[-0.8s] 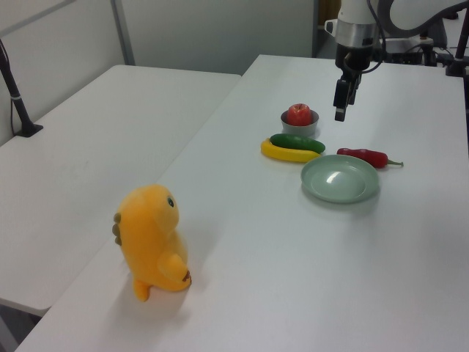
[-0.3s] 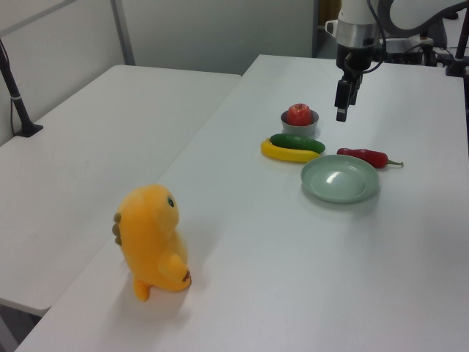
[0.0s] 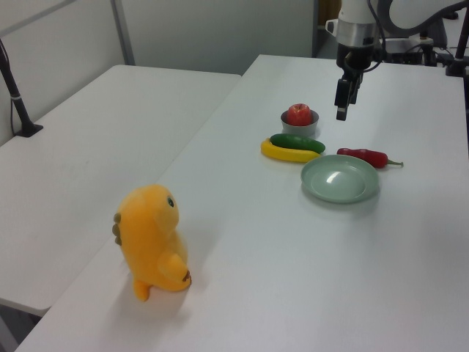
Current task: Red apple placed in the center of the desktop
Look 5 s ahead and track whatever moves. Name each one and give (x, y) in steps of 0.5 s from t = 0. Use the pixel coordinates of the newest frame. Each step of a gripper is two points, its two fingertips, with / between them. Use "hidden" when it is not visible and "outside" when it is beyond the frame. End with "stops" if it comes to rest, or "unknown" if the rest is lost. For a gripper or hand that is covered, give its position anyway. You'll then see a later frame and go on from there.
red apple: (299, 116) (299, 116) (299, 116) (299, 116) (299, 116) (299, 116) (299, 116) (299, 115) (297, 114) (296, 99) (292, 96)
gripper: (351, 104)/(341, 119) (345, 87)/(331, 100) (319, 77)/(303, 87) (310, 79)/(296, 93) (311, 89)/(300, 104) (310, 94)/(299, 110) (307, 100)/(297, 116) (304, 105)/(296, 118) (303, 105)/(296, 117) (299, 87)/(290, 98) (300, 81)/(291, 91)

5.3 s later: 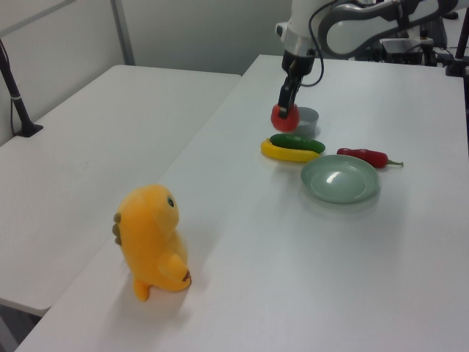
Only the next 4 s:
red apple: (285, 117) (285, 147) (286, 162) (287, 169) stops
gripper: (289, 106)/(283, 117) (287, 134)/(282, 147) (288, 150)/(284, 163) (289, 155)/(285, 169) (289, 151)/(284, 169) (294, 125)/(286, 143) (322, 92)/(309, 109) (340, 73)/(325, 85) (341, 76)/(326, 88)

